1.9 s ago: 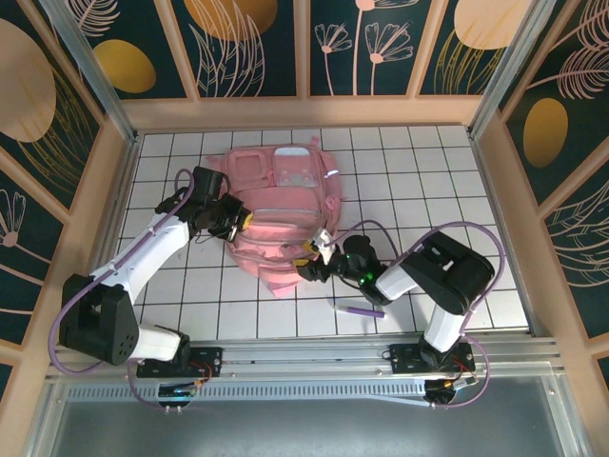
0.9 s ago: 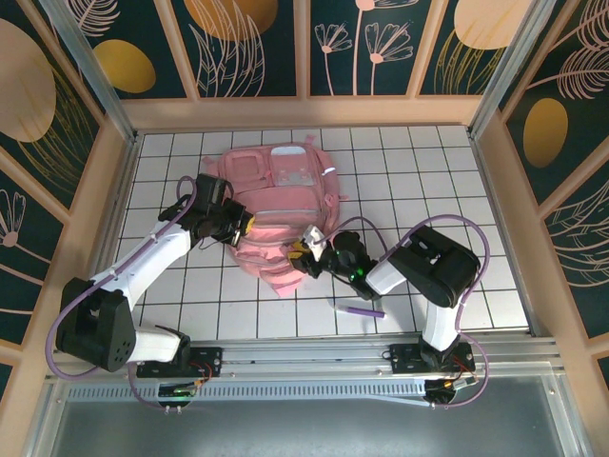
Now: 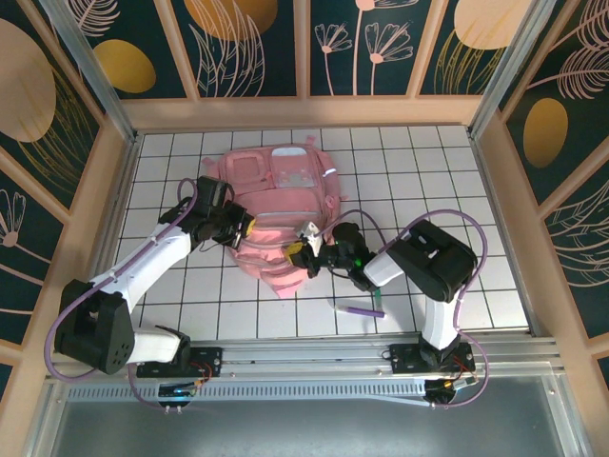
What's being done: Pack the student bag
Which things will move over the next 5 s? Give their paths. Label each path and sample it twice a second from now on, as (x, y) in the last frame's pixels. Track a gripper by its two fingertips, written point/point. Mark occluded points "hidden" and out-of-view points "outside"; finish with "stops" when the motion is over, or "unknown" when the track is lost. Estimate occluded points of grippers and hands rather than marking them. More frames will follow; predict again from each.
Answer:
pink backpack: (278, 212) (275, 210) (274, 208) (284, 206) (293, 201) (299, 196) (297, 195) (292, 196) stops
robot's left gripper: (252, 225)/(252, 225) (253, 228)/(253, 227) (246, 226)/(246, 226) (228, 209)/(233, 202) (227, 248)/(245, 225) (249, 245)/(253, 239) (246, 242)/(246, 242) (240, 242)/(240, 242) (232, 203)/(249, 189) (236, 216)/(253, 203) (244, 211)/(244, 211)
robot's right gripper: (286, 252)/(286, 252) (298, 243)/(298, 243) (329, 236)/(329, 236) (302, 246)/(302, 246) (276, 247)/(276, 247) (279, 248)/(279, 248) (311, 243)/(311, 243) (331, 229)/(331, 229) (320, 221)/(329, 212) (306, 239)/(311, 227) (303, 233)/(306, 220)

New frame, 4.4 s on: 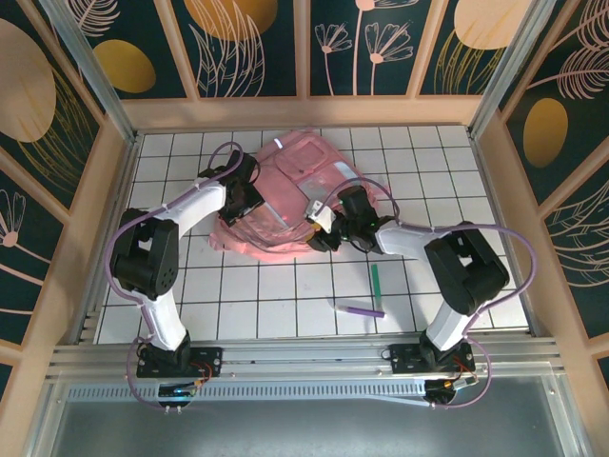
pink backpack: (289, 198) (289, 198) (287, 198) (289, 202) (293, 209) (299, 218) (288, 217) (278, 216) (269, 215) stops
robot's left gripper: (235, 217)/(253, 204) (244, 211)/(244, 211) (242, 213)/(242, 213) (244, 221)/(244, 221) (250, 228)/(250, 228) (256, 229)/(256, 229) (244, 231)/(244, 231) (237, 236)/(237, 236) stops
robot's right gripper: (307, 239)/(312, 227) (303, 232)/(306, 219) (300, 236)/(303, 227) (300, 239)/(302, 233) (304, 243)/(304, 242) (299, 264)/(299, 264) (303, 247)/(303, 247) (292, 245)/(293, 240) (290, 254)/(293, 244) (298, 254)/(300, 241) (291, 248)/(294, 238)

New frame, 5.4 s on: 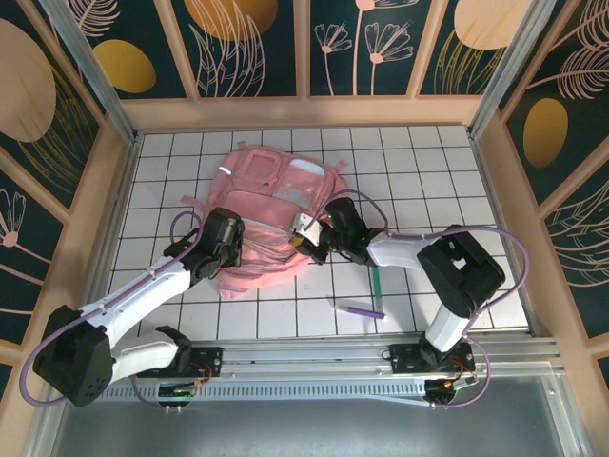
pink backpack: (269, 215) (272, 216) (263, 215) (252, 214) (258, 216) (264, 217) (265, 217) (268, 216) (274, 217) stops
robot's left gripper: (237, 238)/(237, 238) (236, 238)/(236, 238) (243, 233)/(243, 231) (232, 209)/(264, 200) (269, 211)/(284, 231) (281, 214)/(294, 235) (290, 229)/(292, 232) (297, 227)/(297, 227) (306, 218)/(306, 218) (313, 200)/(313, 200) (302, 190)/(302, 190)
robot's right gripper: (293, 245)/(293, 244) (278, 259)/(278, 258) (286, 227)/(286, 227) (301, 220)/(301, 219) (313, 214)/(313, 214) (318, 212)/(318, 212) (318, 212)/(318, 212) (320, 220)/(320, 219) (310, 225)/(310, 225) (302, 248)/(302, 248) (285, 241)/(286, 241)

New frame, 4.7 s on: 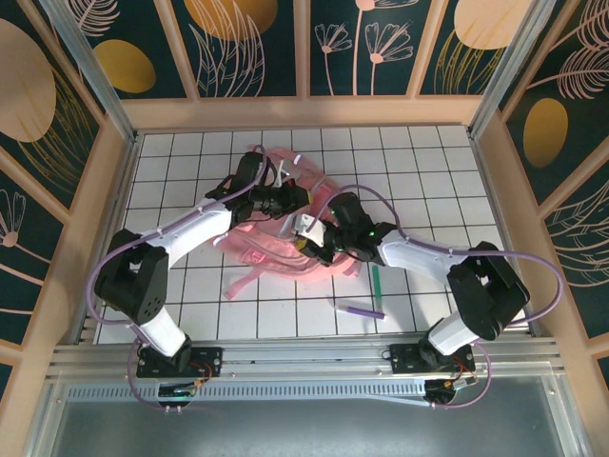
pink backpack: (281, 217) (275, 213) (271, 210) (272, 210) (270, 211) (267, 212) (272, 214) (274, 215) (274, 219) (275, 223) (278, 222)
green marker: (377, 287) (377, 287) (377, 287) (377, 287) (377, 287) (377, 287) (377, 287) (380, 287) (359, 254) (338, 221) hidden
robot's left gripper: (310, 199)/(310, 199) (301, 186)/(301, 186) (298, 176)/(298, 176) (304, 174)/(304, 174) (296, 174)/(296, 174) (277, 175)/(277, 175) (297, 180)/(297, 180) (293, 184)/(293, 184) (290, 184)/(290, 184) (295, 188)/(295, 188) (295, 183)/(295, 183)
robot's right gripper: (297, 248)/(297, 248) (295, 238)/(295, 238) (322, 222)/(322, 222) (309, 230)/(309, 230) (285, 238)/(289, 233) (305, 256)/(314, 246) (371, 240)/(396, 251) (371, 277)/(388, 281) (379, 264)/(382, 265) (326, 196)/(329, 198) (303, 189)/(317, 204)

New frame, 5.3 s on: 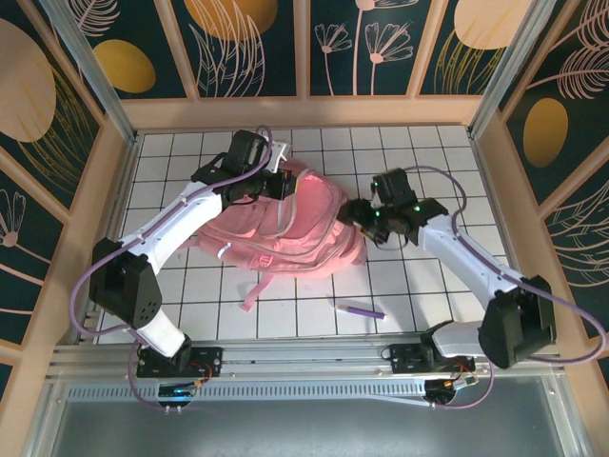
purple marker: (360, 311) (360, 311) (360, 311) (362, 309) (360, 285) (353, 247) (318, 206) hidden hidden hidden hidden
robot's left gripper: (294, 183)/(294, 183) (292, 190)/(292, 190) (292, 193)/(292, 193) (291, 196)/(291, 196) (291, 197)/(291, 197) (290, 197)/(290, 197) (293, 197)/(293, 197) (296, 195)/(296, 195) (310, 192)/(316, 195) (263, 238)/(268, 253) (269, 240)/(270, 261)
robot's right gripper: (340, 219)/(359, 230) (340, 291)/(366, 287) (342, 315)/(370, 305) (352, 307)/(367, 304) (367, 287)/(372, 287) (362, 247)/(365, 248) (303, 199)/(307, 204) (326, 205)/(340, 217) (342, 227)/(359, 233) (340, 227)/(356, 231) (339, 232)/(355, 237)

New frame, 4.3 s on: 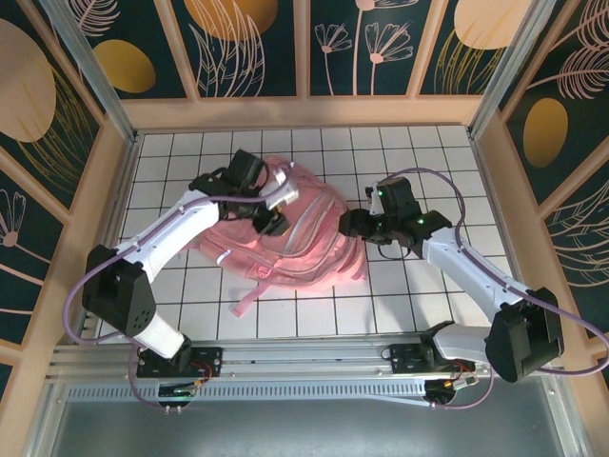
pink backpack: (281, 227) (282, 226) (283, 225) (294, 225) (309, 229) (316, 232) (320, 232) (318, 232) (315, 233) (312, 234) (310, 236)
robot's left gripper: (279, 213)/(287, 225) (264, 239)/(267, 256) (279, 245)/(279, 251) (302, 245)/(302, 245) (328, 231)/(328, 231) (336, 233)/(336, 233) (342, 231)/(342, 231) (339, 228)/(339, 228) (337, 229)/(337, 229) (336, 234)/(336, 234) (334, 236)/(334, 236)
robot's right gripper: (341, 227)/(357, 231) (338, 228)/(355, 233) (338, 234)/(353, 238) (330, 248)/(345, 248) (330, 244)/(344, 240) (336, 237)/(346, 235) (342, 234)/(354, 232) (351, 228)/(351, 228) (343, 235)/(356, 231) (342, 233)/(352, 230) (336, 237)/(340, 235)

